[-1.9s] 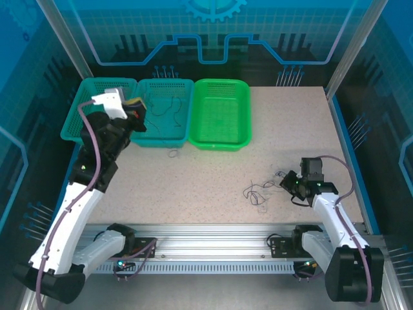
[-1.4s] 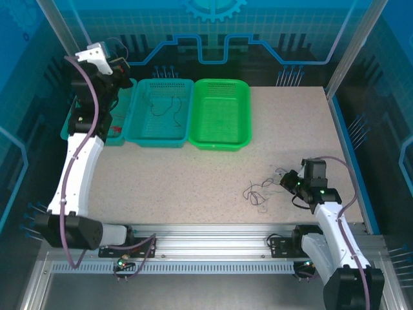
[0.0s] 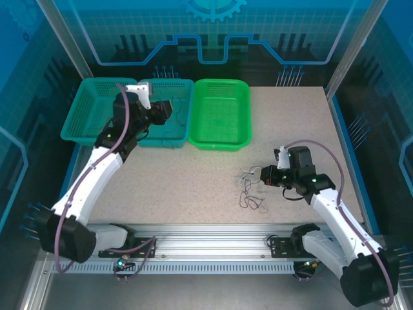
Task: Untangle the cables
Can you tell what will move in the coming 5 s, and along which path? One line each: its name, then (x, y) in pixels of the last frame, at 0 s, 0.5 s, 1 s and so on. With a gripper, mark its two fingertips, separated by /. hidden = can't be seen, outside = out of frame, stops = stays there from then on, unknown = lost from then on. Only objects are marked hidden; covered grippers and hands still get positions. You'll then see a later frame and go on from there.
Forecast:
black cable: (169, 128) (161, 131) (155, 128) (156, 130) (156, 130) (159, 128) (162, 126) (165, 123) stops
black cable: (250, 194) (250, 195) (246, 195) (240, 194) stops
white cable: (250, 172) (251, 174) (248, 177) (243, 180) stops
robot's left gripper: (158, 104)/(168, 103) (153, 94)/(154, 94) (144, 119)/(157, 114) (145, 111)/(160, 110) (153, 116)/(168, 119) (143, 113)/(159, 114) (128, 110)/(145, 110) (127, 110)/(144, 108) (137, 107)/(150, 104) (197, 132)/(208, 135) (220, 194)/(229, 195)
robot's right gripper: (260, 174)/(261, 174) (258, 176)/(259, 176) (257, 176)/(257, 176) (237, 169)/(255, 162) (169, 137)/(182, 117) (164, 126)/(164, 125) (182, 89)/(182, 89) (171, 115)/(189, 107) (192, 111)/(213, 103) (247, 166)/(268, 164) (246, 180)/(267, 181)

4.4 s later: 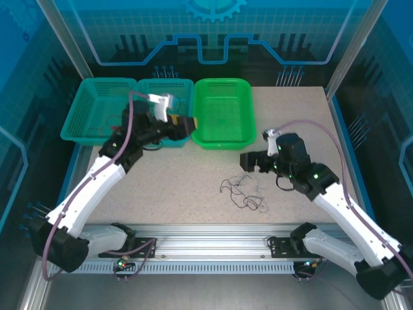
black cable: (240, 194) (240, 194) (240, 195) (242, 196) (239, 192) (219, 186) (200, 180) (181, 174) (181, 172) (212, 167) (208, 174)
white cable: (244, 179) (244, 179) (244, 179) hidden (245, 173) (226, 175) (206, 176) (187, 178) (208, 178) (234, 165) (223, 155)
white cable: (254, 187) (254, 187) (254, 187) (254, 187) (257, 186) (234, 185) (212, 183) (190, 182) (209, 181) (236, 168) (228, 167)
white cable: (261, 205) (261, 205) (261, 205) (261, 205) (261, 205) (239, 200) (217, 194) (195, 189) (212, 186) (239, 170) hidden
robot's left gripper: (184, 118)/(196, 120) (220, 190)/(229, 191) (216, 191)/(224, 192) (225, 191)/(225, 191) (212, 184)/(212, 184) (165, 169)/(165, 168) (170, 171)/(170, 171) (169, 168)/(169, 168) (149, 170)/(149, 170) (157, 178)/(160, 177) (181, 176)/(191, 181)
robot's right gripper: (242, 156)/(264, 152) (246, 180)/(268, 180) (246, 179)/(267, 180) (236, 187)/(254, 187) (256, 173)/(257, 173) (283, 168)/(283, 168) (233, 175)/(245, 173) (188, 182)/(201, 180) (214, 180)/(214, 180) (238, 162)/(238, 162) (223, 158)/(223, 158)

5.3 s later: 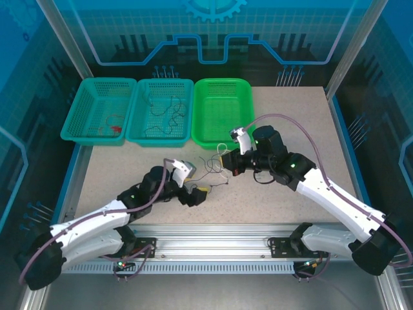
black cable: (208, 174) (205, 181) (197, 181) (170, 170) (158, 90) (161, 96) (165, 118) stops
white cable: (221, 156) (223, 160) (264, 176) (267, 176) (267, 176) (267, 176) (259, 168) (234, 119) (237, 115) (234, 116) (231, 117)
white cable: (227, 167) (228, 169) (267, 169) (270, 168) stops
robot's left gripper: (195, 175)/(208, 189) (204, 167)/(204, 168) (187, 158)/(188, 158) (163, 132)/(163, 132) (141, 55)/(142, 54) (151, 65)/(152, 65) (165, 108)/(176, 107) (178, 155)/(188, 163) (164, 169)/(180, 175) (178, 165)/(194, 171) (186, 168)/(201, 174)
robot's right gripper: (220, 159)/(220, 159) (222, 164)/(223, 164) (265, 182)/(265, 183) (271, 178)/(271, 178) (269, 179)/(270, 179) (270, 181)/(270, 181) (263, 164)/(263, 164) (239, 116)/(239, 116) (224, 107)/(232, 107) (230, 117)/(232, 118) (208, 101)/(214, 104)

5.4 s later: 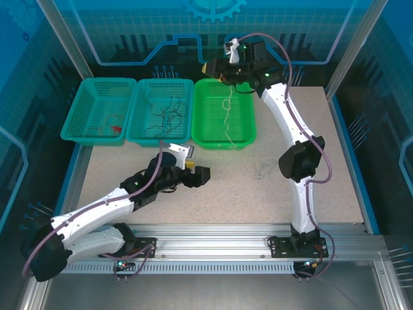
white cable: (228, 118) (231, 134) (232, 140) (231, 141) (230, 141) (227, 121) (224, 108) stops
white cable: (270, 168) (270, 168) (270, 168) hidden hidden (270, 168) (270, 168) (263, 161) (252, 149) (240, 139) (226, 132)
white cable: (261, 172) (261, 172) (261, 172) hidden hidden (261, 172) (261, 172) (259, 172) (256, 171) (253, 171) (248, 171)
robot's left gripper: (194, 164)/(210, 169) (207, 148)/(223, 152) (196, 151)/(212, 155) (175, 165)/(192, 171) (173, 167)/(191, 174) (173, 168)/(191, 175) (173, 168)/(191, 175) (186, 172)/(201, 183) (193, 176)/(206, 190) (191, 170)/(208, 182) (202, 167)/(217, 181)
robot's right gripper: (203, 71)/(209, 75) (207, 56)/(214, 62) (234, 124)/(244, 126) (224, 160)/(235, 160) (222, 154)/(222, 154) (220, 130)/(220, 130) (213, 115)/(226, 116) (270, 152)/(283, 158) (267, 171)/(267, 171) (247, 141)/(247, 141) (237, 122)/(237, 122)

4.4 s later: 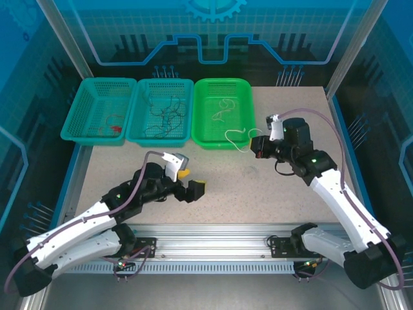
white cable: (243, 139) (228, 135) (224, 103) (213, 99) (216, 124) (220, 131) stops
white cable: (254, 170) (248, 171) (248, 171) (248, 171) (248, 171) (248, 171) (248, 171) (243, 156) (229, 128) (214, 118) (212, 118)
robot's left gripper: (190, 171)/(206, 183) (198, 167)/(214, 180) (213, 167)/(227, 181) (189, 170)/(203, 185) (169, 170)/(189, 181) (171, 171)/(191, 181) (181, 173)/(200, 185) (186, 177)/(203, 191) (180, 167)/(200, 176) (158, 162)/(182, 166) (132, 159)/(157, 157)
robot's right gripper: (251, 142)/(251, 142) (237, 131)/(237, 131) (234, 91)/(234, 91) (217, 86)/(217, 86) (211, 114)/(221, 114) (243, 135)/(253, 136) (252, 171)/(260, 173) (253, 170)/(253, 171) (239, 137)/(239, 137) (210, 100)/(219, 100) (244, 130)/(259, 128)

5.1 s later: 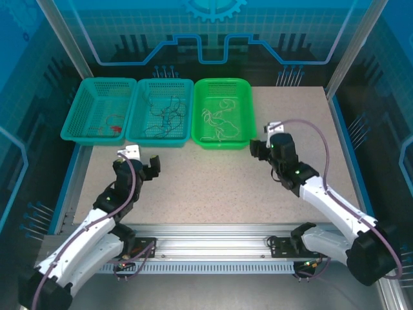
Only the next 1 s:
robot's left gripper: (127, 159)/(152, 156) (127, 156)/(150, 154) (134, 145)/(156, 144)
robot's right gripper: (255, 140)/(272, 138) (273, 147)/(293, 146) (269, 147)/(291, 145)

